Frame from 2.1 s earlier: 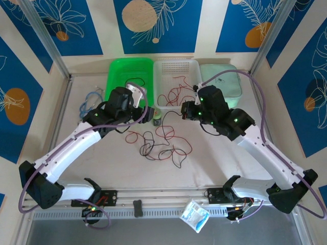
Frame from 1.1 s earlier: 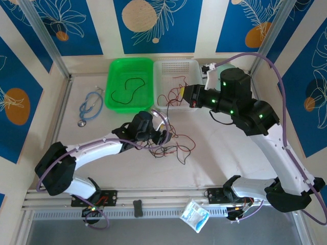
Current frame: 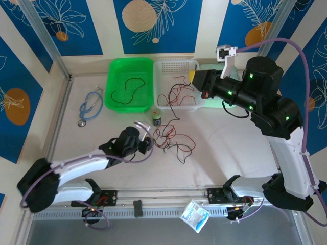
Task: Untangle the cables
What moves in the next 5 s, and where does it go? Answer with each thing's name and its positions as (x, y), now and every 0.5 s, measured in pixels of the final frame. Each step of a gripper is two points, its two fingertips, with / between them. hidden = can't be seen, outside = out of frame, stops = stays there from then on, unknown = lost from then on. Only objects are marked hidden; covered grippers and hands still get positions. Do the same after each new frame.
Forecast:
black cable: (171, 114) (171, 114) (171, 113) (171, 108) (169, 98) (165, 87) (162, 75) (143, 71) (136, 78) (138, 94) (139, 95)
black cable: (151, 139) (155, 139) (157, 139) (156, 139) (153, 138) (150, 138) (147, 137) (145, 136) stops
robot's left gripper: (147, 135)/(153, 139) (146, 141)/(157, 151) (160, 143)/(170, 153) (162, 140)/(170, 148) (152, 140)/(152, 140) (145, 140)/(147, 141) (136, 130)/(152, 137) (128, 128)/(146, 135) (119, 128)/(137, 135) (110, 125)/(130, 130) (106, 127)/(126, 129)
robot's right gripper: (191, 73)/(191, 73) (190, 72)/(190, 72) (189, 72)/(189, 72) (188, 72)/(188, 72) (201, 70)/(201, 70) (211, 58)/(211, 58) (185, 36)/(185, 36) (150, 32)/(150, 32) (137, 47)/(137, 47) (135, 82)/(135, 82) (134, 87)/(141, 86)

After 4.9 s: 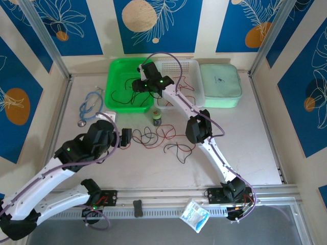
black cable: (178, 151) (178, 151) (178, 151) (178, 151) (178, 151) (178, 151) (178, 153) (177, 150) (174, 142) (174, 138) (174, 128)
robot's left gripper: (107, 126)/(127, 129) (105, 130)/(122, 129) (136, 137)/(148, 139) (157, 143)/(167, 145) (159, 151)/(167, 153) (160, 153)/(166, 154) (161, 151)/(162, 151) (162, 143)/(162, 143) (164, 127)/(165, 127) (166, 124)/(166, 124) (165, 117)/(165, 117)
robot's right gripper: (135, 87)/(140, 86) (136, 88)/(143, 87) (152, 86)/(160, 85) (183, 101)/(190, 101) (193, 106)/(201, 108) (196, 108)/(204, 110) (196, 108)/(203, 110) (195, 128)/(201, 131) (190, 137)/(196, 140) (180, 140)/(188, 144) (179, 142)/(183, 145)

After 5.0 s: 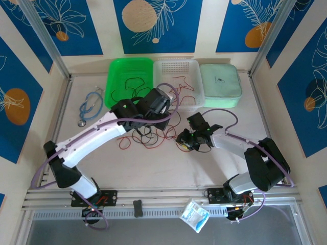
black cable: (174, 128) (169, 119) (165, 112) (165, 92) (164, 89) (164, 88) (163, 89) (163, 91) (163, 92) (161, 89) (158, 85)
red cable: (177, 138) (177, 138) (177, 140) (177, 131) (174, 124) (172, 127) (170, 136) (168, 140) (168, 141) stops
robot's left gripper: (165, 118)/(165, 118) (153, 99)/(153, 99) (146, 91)/(146, 91) (149, 67)/(149, 67) (147, 62)/(147, 62) (144, 64)/(144, 64) (143, 64)/(143, 64) (142, 60)/(142, 60) (141, 57)/(141, 57) (143, 58)/(144, 58) (135, 52)/(135, 52)
robot's right gripper: (179, 142)/(183, 145) (182, 143)/(183, 143) (181, 139)/(185, 141) (188, 139)/(194, 143) (185, 141)/(194, 146) (188, 111)/(194, 119) (173, 116)/(179, 123) (174, 126)/(179, 133) (184, 138)/(194, 143) (164, 145)/(176, 138) (172, 137)/(172, 137)

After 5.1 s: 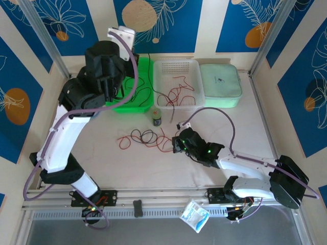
black cable: (157, 84) (117, 58) (138, 74) (141, 87) (139, 89) (138, 87) stops
red cable: (170, 142) (172, 145) (172, 146) (172, 146) (173, 147) (176, 145) (183, 134) (184, 133) (185, 133) (185, 133) (186, 129)
red cable: (141, 141) (141, 141) (141, 141) (141, 141) (142, 141) (144, 141) (151, 141) (154, 141) (154, 141) (155, 141) (155, 138)
robot's left gripper: (127, 46)/(127, 46) (103, 32)/(104, 32) (111, 45)/(111, 45) (122, 76)/(122, 76) (115, 83)/(129, 82) (123, 81)/(138, 82) (149, 127)/(160, 131) (163, 133)/(170, 134) (174, 139)/(179, 140) (177, 142)/(182, 143) (182, 126)/(182, 127)
robot's right gripper: (175, 138)/(175, 138) (185, 144)/(185, 144) (184, 147)/(184, 147) (185, 148)/(185, 148) (186, 147)/(186, 147) (187, 136)/(187, 136) (191, 120)/(192, 120) (190, 122)/(190, 122) (190, 123)/(190, 123) (191, 123)/(191, 123) (191, 128)/(191, 128)

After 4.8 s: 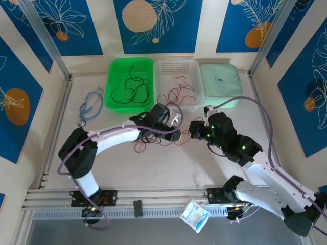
black cable: (144, 137) (144, 137) (144, 137) (149, 137) (152, 136) stops
red cable: (185, 133) (188, 126) (186, 128) (191, 124) (193, 121) (192, 119) (192, 118) (193, 117) (201, 118) (207, 107) (202, 91)
red cable: (155, 141) (156, 136) (157, 135) (164, 133) (169, 132) (170, 132) (170, 131) (169, 130) (170, 140) (176, 146) (179, 148)
robot's left gripper: (181, 137)/(181, 137) (181, 117)/(181, 117) (167, 101)/(167, 101) (156, 100)/(156, 100) (144, 101)/(144, 101) (143, 104)/(143, 104) (129, 113)/(129, 113) (127, 118)/(127, 118) (124, 135)/(133, 137) (132, 128)/(145, 133) (134, 127)/(148, 134)
robot's right gripper: (191, 124)/(191, 124) (190, 134)/(190, 134) (200, 144)/(200, 144) (225, 142)/(225, 142) (236, 135)/(236, 135) (233, 131)/(233, 131) (245, 123)/(245, 123) (242, 113)/(242, 113) (232, 102)/(232, 102) (227, 92)/(227, 92) (227, 60)/(228, 60)

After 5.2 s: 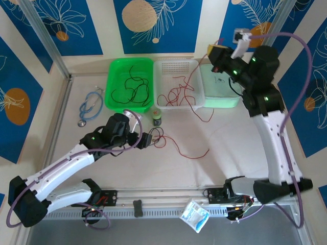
red cable: (198, 85) (179, 64) (173, 86) (172, 90) stops
robot's left gripper: (133, 128)/(149, 136) (133, 130)/(148, 138) (129, 131)/(144, 138) (124, 132)/(140, 138) (120, 136)/(137, 139) (127, 141)/(138, 142) (133, 141)/(141, 142) (136, 141)/(142, 142) (138, 136)/(144, 137) stops
robot's right gripper: (211, 47)/(211, 47) (201, 28)/(201, 28) (173, 66)/(173, 66) (177, 79)/(178, 79) (176, 77)/(186, 80) (178, 79)/(188, 81) (179, 115)/(189, 115) (176, 138)/(183, 136) (198, 145)/(206, 149) (202, 153)/(209, 159) (204, 155)/(204, 155)

